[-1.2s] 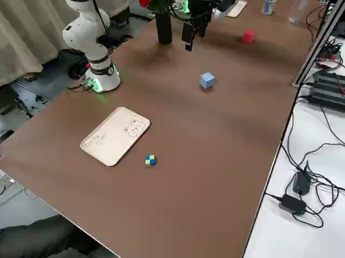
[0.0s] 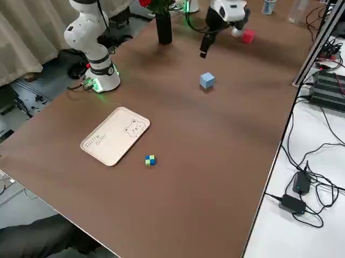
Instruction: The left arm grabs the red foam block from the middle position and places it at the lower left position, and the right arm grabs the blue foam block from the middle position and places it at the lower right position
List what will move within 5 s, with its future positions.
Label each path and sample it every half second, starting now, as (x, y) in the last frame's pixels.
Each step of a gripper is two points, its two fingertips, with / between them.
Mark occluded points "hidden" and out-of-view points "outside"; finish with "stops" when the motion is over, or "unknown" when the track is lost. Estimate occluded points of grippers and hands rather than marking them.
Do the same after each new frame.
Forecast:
blue foam block: (207, 81) (207, 81) (207, 81) (207, 81) (207, 81) (207, 81) (207, 81) (207, 81) (208, 80) (213, 80) (194, 94)
red foam block: (248, 37) (248, 37) (248, 37) (248, 37) (248, 33) (254, 15) (253, 4) (244, 3) (237, 3) stops
robot's left gripper: outside (256, 24)/(258, 18) (251, 34)/(254, 28) (249, 36)/(252, 30) (246, 38)/(249, 34) (257, 16)/(258, 11) outside (238, 1)/outside (236, 3)/outside outside outside
robot's right gripper: (202, 56)/(210, 43) (206, 64)/(217, 57) (206, 70)/(217, 64) (204, 73)/(216, 67) (204, 78)/(216, 73) (205, 74)/(218, 70) (203, 78)/(215, 75) (203, 80)/(214, 76) (203, 82)/(211, 80) (208, 80)/(216, 78) (193, 93)/(200, 88)

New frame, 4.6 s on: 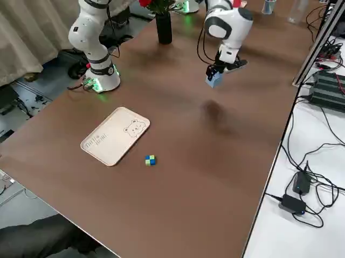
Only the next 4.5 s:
blue foam block: (214, 80) (189, 97) (165, 115) (142, 127) (119, 137) (110, 141) stops
robot's right gripper: (210, 80)/(217, 77) (184, 99)/(192, 93) (161, 118)/(168, 110) (116, 140)/(123, 129) (105, 145)/(111, 135) (102, 147)/(111, 133) (111, 147)/(120, 130) (160, 107)/(167, 91) (196, 66)/(205, 54) (194, 52)/(205, 41)

